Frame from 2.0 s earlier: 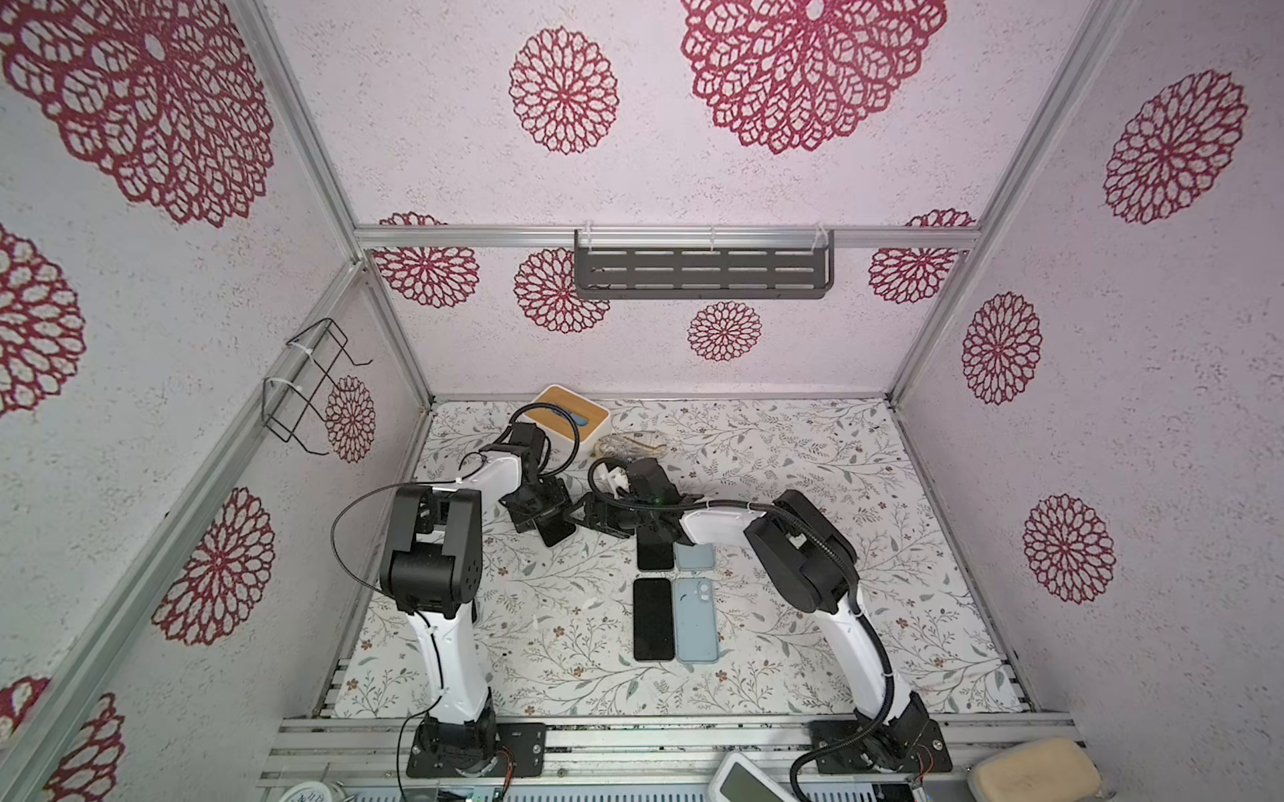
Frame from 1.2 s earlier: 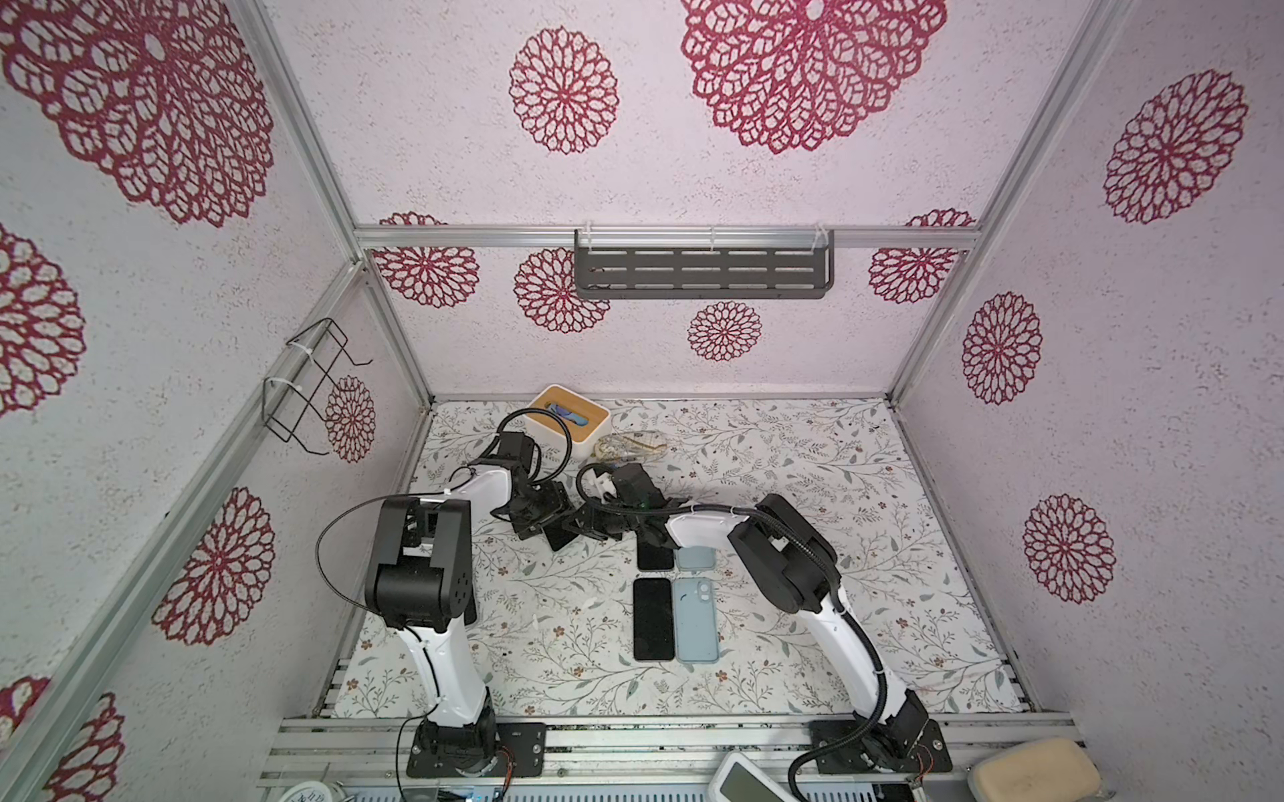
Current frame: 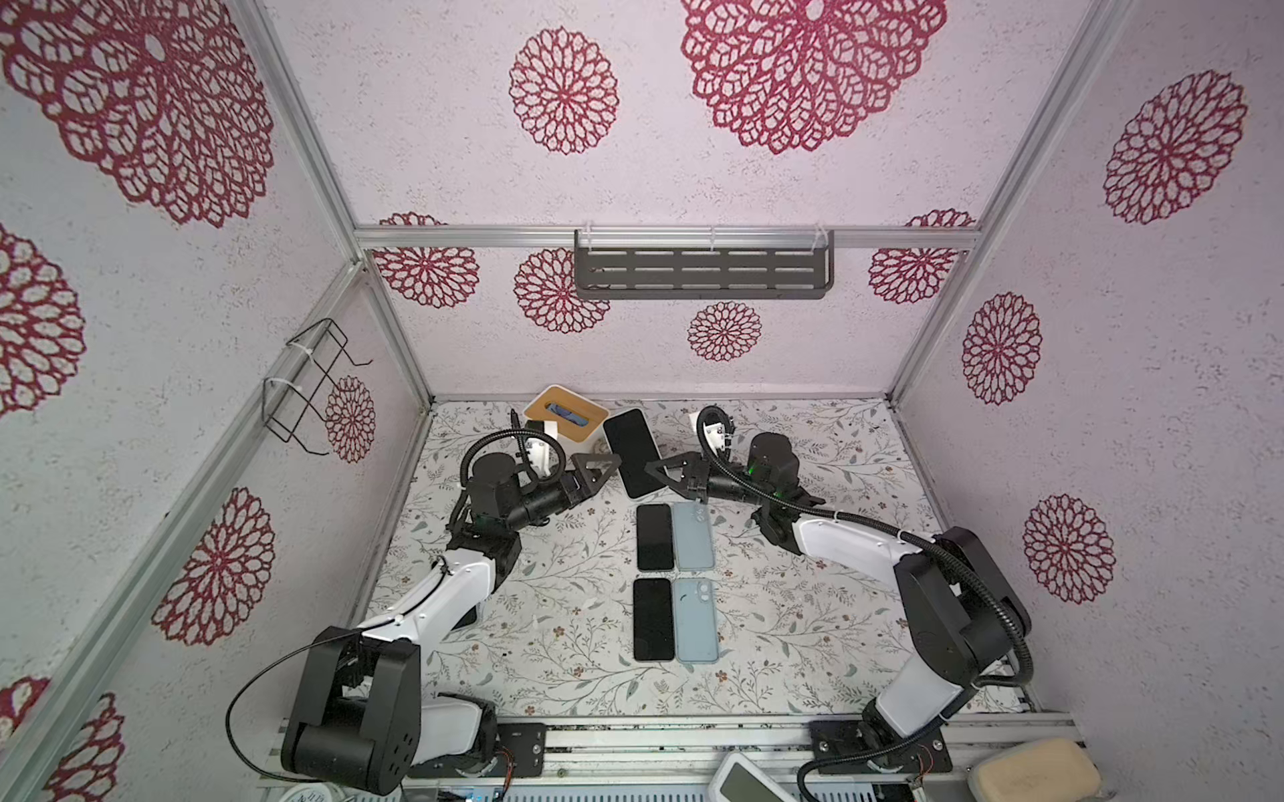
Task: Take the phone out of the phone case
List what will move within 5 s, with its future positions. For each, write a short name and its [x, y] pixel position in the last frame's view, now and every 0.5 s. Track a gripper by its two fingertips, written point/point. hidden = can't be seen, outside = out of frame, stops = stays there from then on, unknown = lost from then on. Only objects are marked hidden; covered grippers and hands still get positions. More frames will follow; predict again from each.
black phone: [634, 453] [632, 457] [636, 459] [632, 409] [636, 409] [640, 412] [644, 415] [663, 428] [628, 433] [638, 445] [650, 456]
light blue phone case: [634, 453] [632, 457] [636, 459] [632, 409] [636, 409] [640, 412] [644, 415] [663, 428] [628, 433] [638, 445] [650, 456]
robot's left gripper: [600, 473]/[619, 460] [615, 460]/[621, 453] [621, 447]/[622, 445] [612, 400]/[615, 399] [618, 402]/[621, 401] [626, 413]/[628, 412] [626, 410]/[628, 409] [637, 410]/[639, 406] [604, 428]/[606, 424] [632, 432]/[634, 431] [639, 440]/[641, 440]
robot's right gripper: [647, 467]/[648, 469] [646, 472]/[646, 474] [647, 475]/[648, 480] [678, 498]/[691, 487] [677, 491]/[686, 480] [667, 473]/[668, 467] [663, 468]/[663, 467] [668, 472]/[670, 469] [702, 525]/[723, 500] [684, 511]/[688, 493] [685, 519]/[681, 500]

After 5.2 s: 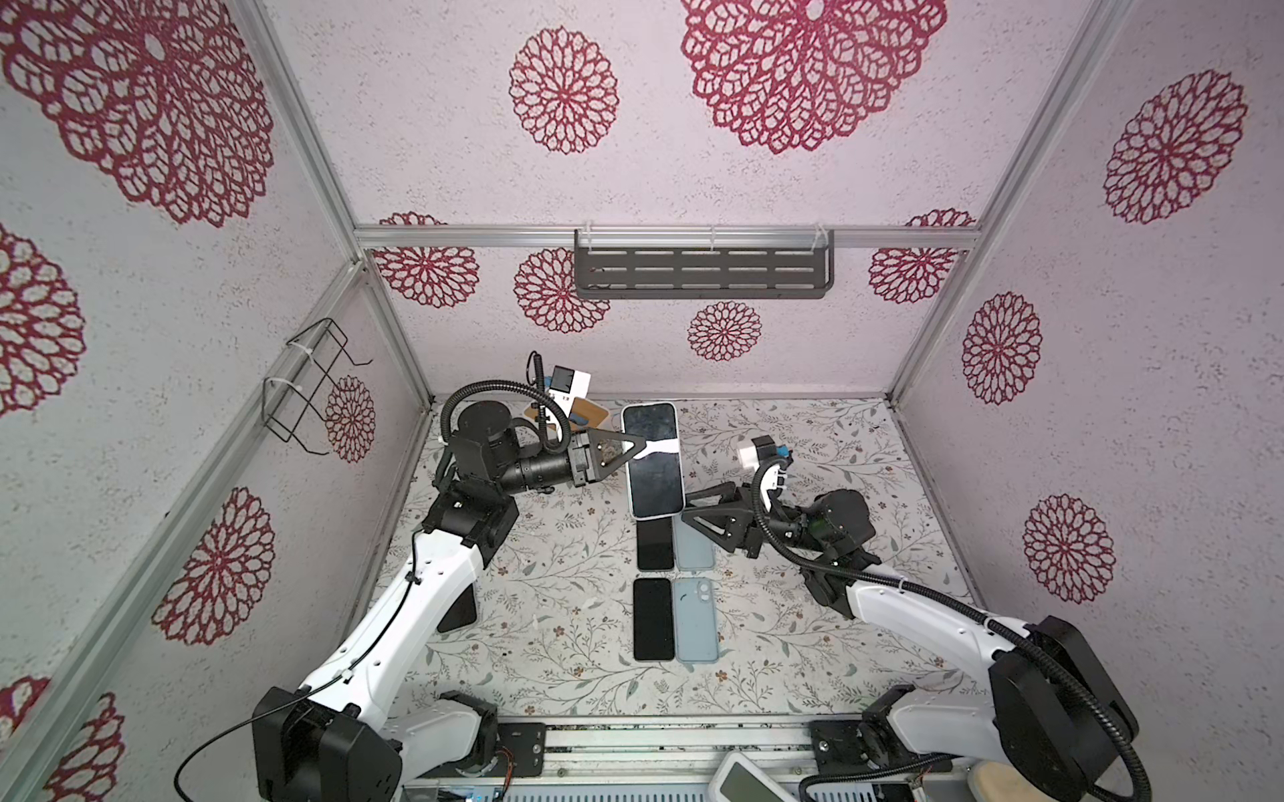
robot's left gripper: [642, 442]/[644, 443] [644, 441]/[646, 442] [636, 429]/[638, 428] [628, 430]/[630, 428] stops
robot's right gripper: [683, 515]/[680, 501] [678, 510]/[677, 507] [673, 518]/[668, 498] [658, 512]/[658, 494] [654, 510]/[654, 495] [651, 504]/[652, 490] [650, 497]/[651, 489] [650, 494]/[650, 490] [656, 494]/[658, 489] [657, 496]/[661, 490] [675, 504]/[689, 482]

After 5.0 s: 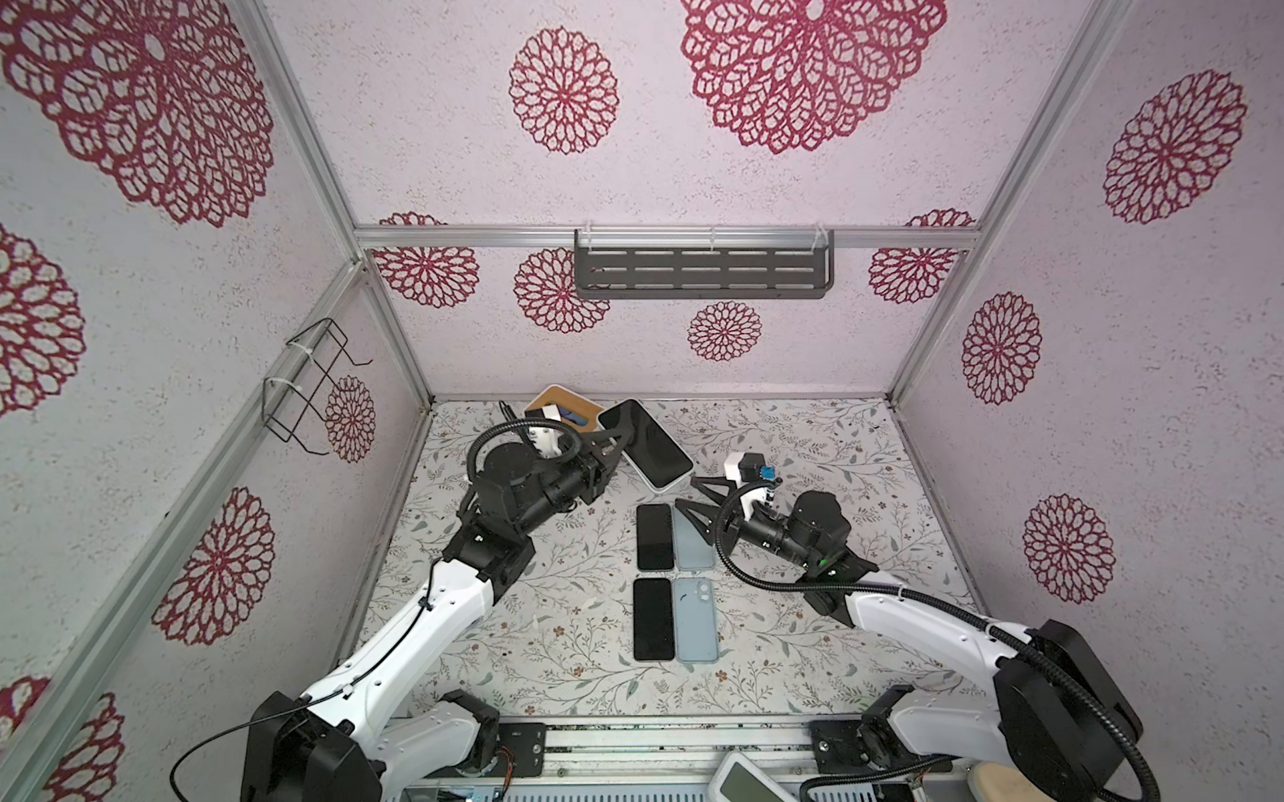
black phone: [646, 443] [636, 448] [642, 459] [648, 459] [651, 458] [654, 457] [662, 447] [670, 445] stops
light blue phone case: [646, 445] [636, 448] [642, 459] [648, 459] [651, 458] [654, 457] [662, 447] [670, 445] stops
robot's left gripper: [625, 434]/[626, 429] [624, 429]/[626, 428] [633, 440]/[634, 441] [640, 440]/[641, 441] [643, 439]/[644, 441] [646, 437]/[648, 438] [659, 426]/[661, 425] [675, 424]/[677, 421] stops
robot's right gripper: [675, 504]/[689, 483] [683, 526]/[688, 496] [676, 527]/[673, 504] [672, 517]/[668, 499] [670, 515]/[667, 504] [668, 514]/[667, 510] [668, 509]/[667, 505] [668, 503]/[668, 502] [680, 510]/[684, 490] [674, 514]/[675, 488] [672, 506]/[671, 481]

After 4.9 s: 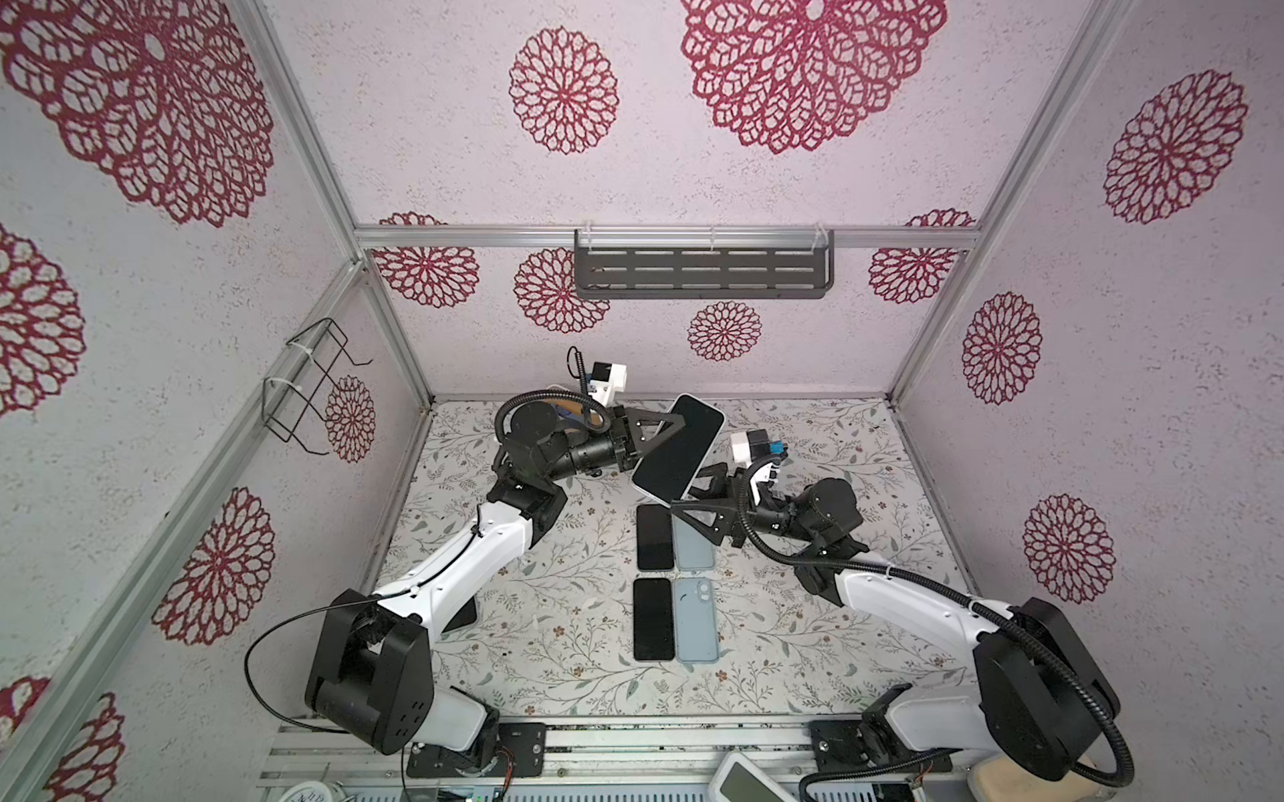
black phone: [678, 449] [678, 443] [676, 439] [679, 434] [682, 439] [686, 454] [696, 475] [720, 489] stops
light blue phone case: [678, 449] [678, 443] [676, 439] [679, 434] [682, 439] [686, 454] [696, 475] [720, 491] stops
robot's left gripper: [682, 423]/[682, 420] [680, 418]/[681, 415] [679, 416]/[679, 412] [679, 407]/[679, 403] [682, 417]/[683, 413] [687, 432]/[688, 429] [687, 465]/[691, 460] [688, 485]/[701, 473] [683, 485]/[713, 491] [704, 495]/[732, 520] [707, 496]/[729, 522]
robot's right gripper: [672, 507]/[671, 480] [672, 502]/[671, 489] [669, 501]/[669, 491] [673, 490]/[673, 480] [674, 493]/[674, 487] [685, 500]/[685, 499] [697, 518]/[698, 517] [712, 527]/[713, 527] stops

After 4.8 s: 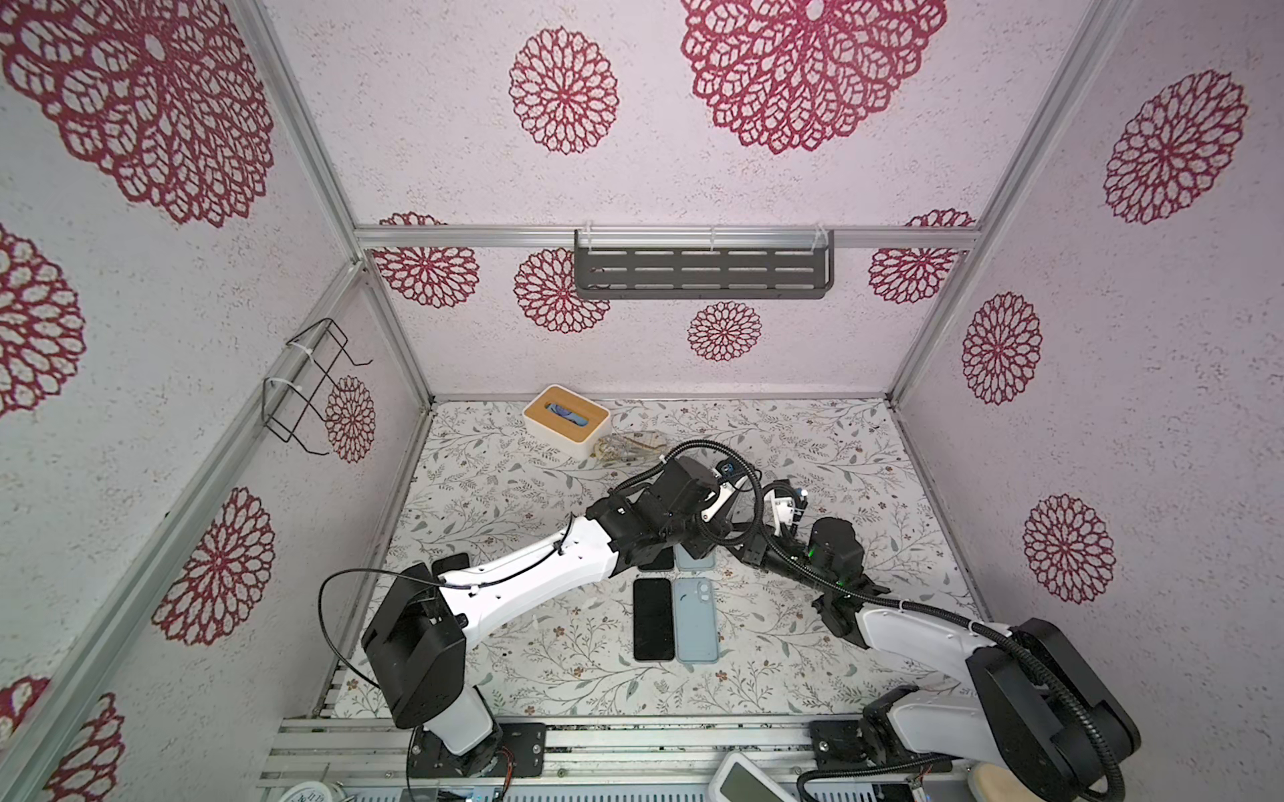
black phone: [720, 493] [720, 493] [720, 494] [720, 495] hidden hidden hidden hidden [680, 513] [660, 520] [627, 530]
light blue phone case: [720, 493] [720, 493] [720, 494] [720, 495] [722, 497] [722, 497] [722, 500] [726, 501] [722, 496] [700, 497] [670, 502]
robot's left gripper: [703, 500]/[727, 526] [709, 496]/[731, 524] [707, 509]/[727, 537] [712, 512]/[723, 529] [705, 509]/[714, 522] [701, 510]/[707, 520] [704, 518]/[707, 524] [701, 519]/[705, 524] [680, 509]/[685, 513] [629, 522]/[634, 526] [584, 554]/[589, 557]
robot's right gripper: [709, 529]/[710, 530] [709, 530]/[710, 531] [708, 531]/[709, 532] [708, 528]/[709, 529] [708, 527]/[709, 528] [707, 526]/[708, 527] [706, 530]/[707, 531] [705, 532]/[706, 533] [707, 526]/[708, 528] [711, 533]/[713, 534] [663, 550]/[665, 551]

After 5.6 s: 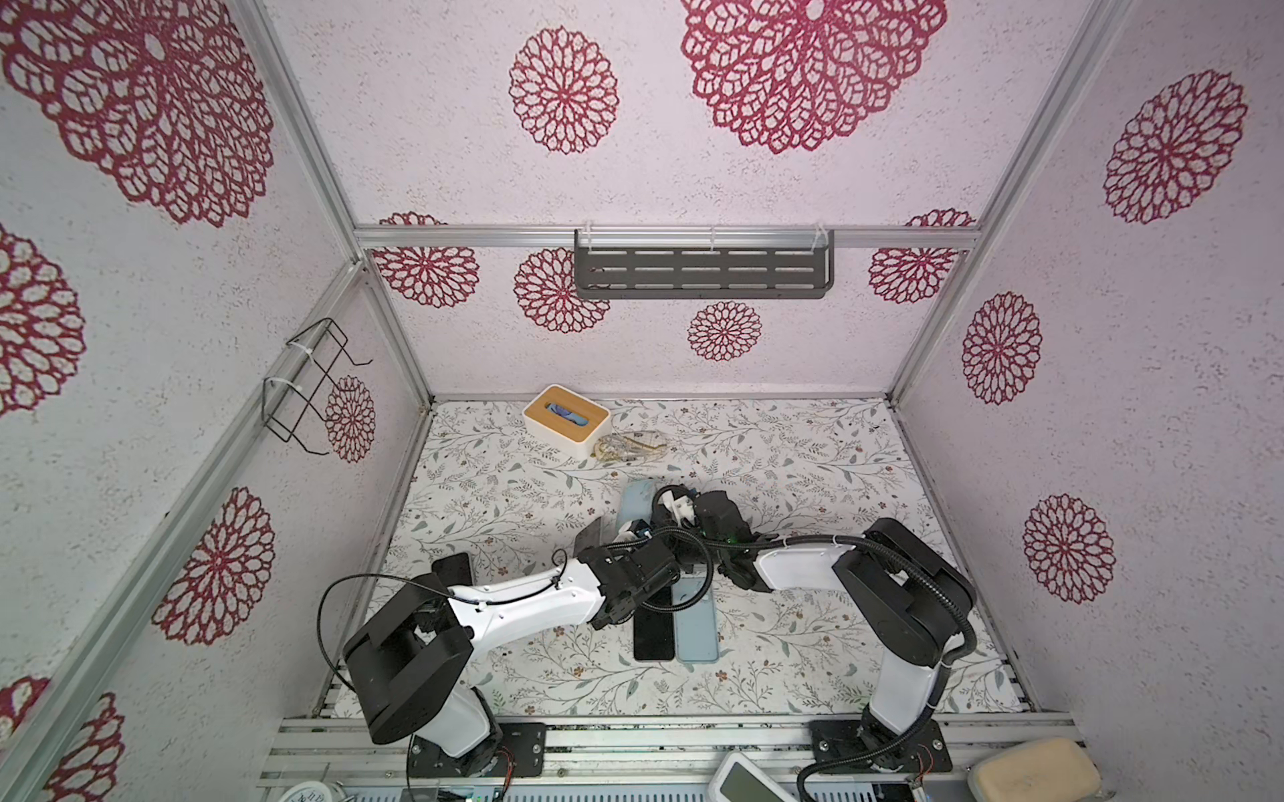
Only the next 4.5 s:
light blue phone case: [634, 509] [629, 523] [626, 529] [616, 534] stops
robot's left gripper: [583, 563]/[587, 567] [591, 564]/[595, 568] [587, 567]/[605, 585] [527, 535]/[581, 548] [476, 551]/[535, 535] [449, 563]/[508, 535] [409, 608]/[458, 559] [431, 616]/[473, 570] [428, 618]/[474, 582] [430, 621]/[475, 587]
robot's right gripper: [631, 548]/[633, 549] [628, 558]/[630, 560] [630, 569]/[632, 570] [618, 565]/[621, 566] [609, 565]/[623, 572] [609, 555]/[645, 564] [637, 529]/[671, 518] [638, 531]/[666, 525] [626, 516]/[649, 515] [608, 501]/[629, 502]

